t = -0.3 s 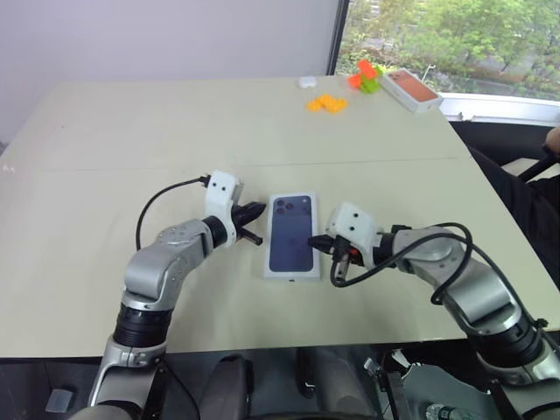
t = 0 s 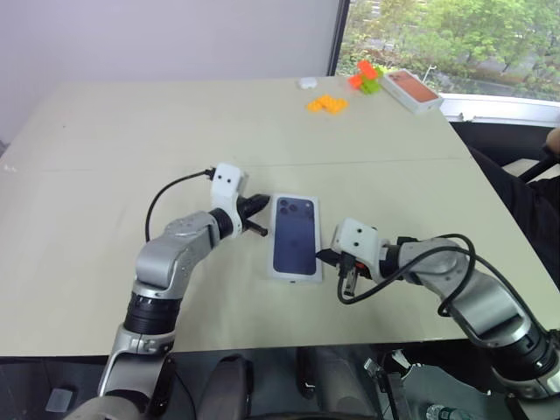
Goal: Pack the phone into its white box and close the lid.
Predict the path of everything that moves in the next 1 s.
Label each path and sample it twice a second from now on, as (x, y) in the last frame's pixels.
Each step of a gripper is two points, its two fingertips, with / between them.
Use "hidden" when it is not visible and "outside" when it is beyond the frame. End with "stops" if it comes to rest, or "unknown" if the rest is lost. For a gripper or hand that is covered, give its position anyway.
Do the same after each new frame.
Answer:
left gripper: (270, 196)/(268, 199) (282, 178)/(280, 182) (291, 197)/(290, 200)
right gripper: (316, 254)/(317, 256) (311, 264)/(312, 267) (310, 269)/(311, 271)

